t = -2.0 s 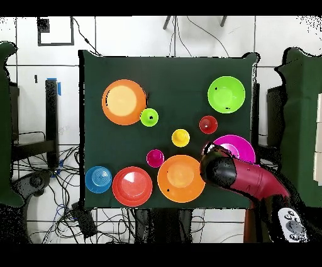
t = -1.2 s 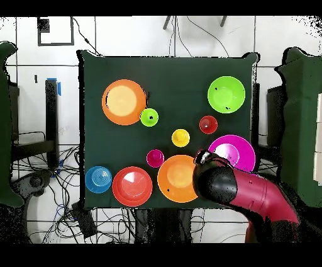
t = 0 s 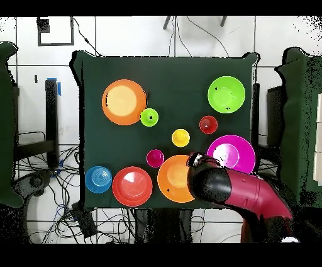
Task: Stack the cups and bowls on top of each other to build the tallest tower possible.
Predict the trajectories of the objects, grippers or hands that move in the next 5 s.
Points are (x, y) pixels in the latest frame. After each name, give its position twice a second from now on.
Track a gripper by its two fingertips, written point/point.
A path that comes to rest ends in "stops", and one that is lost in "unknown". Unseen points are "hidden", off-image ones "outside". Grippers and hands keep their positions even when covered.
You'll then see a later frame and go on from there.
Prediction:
gripper: (205, 157)/(205, 157) (202, 159)/(202, 159) (204, 165)/(204, 165) (204, 169)/(204, 169) (204, 171)/(204, 171) (208, 172)/(208, 172) (213, 172)/(213, 172) (216, 167)/(216, 167) (218, 163)/(218, 163) stops

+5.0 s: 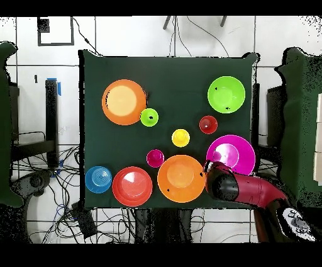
gripper: (217, 163)/(217, 163) (217, 163)/(217, 163) (218, 161)/(218, 161) (221, 158)/(221, 158) (222, 157)/(222, 157) (221, 158)/(221, 158) (218, 161)/(218, 161) (213, 160)/(221, 162) (210, 159)/(219, 162) (204, 158)/(213, 161) (201, 159)/(210, 162)

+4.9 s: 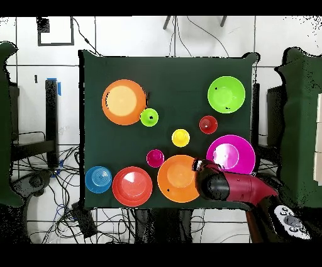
gripper: (201, 159)/(210, 162) (200, 160)/(209, 162) (199, 162)/(208, 164) (200, 163)/(209, 165) (203, 163)/(212, 165) (203, 157)/(212, 160) (206, 154)/(215, 156) (207, 153)/(216, 156) (204, 153)/(213, 155) (203, 154)/(210, 156) (209, 152)/(210, 153)

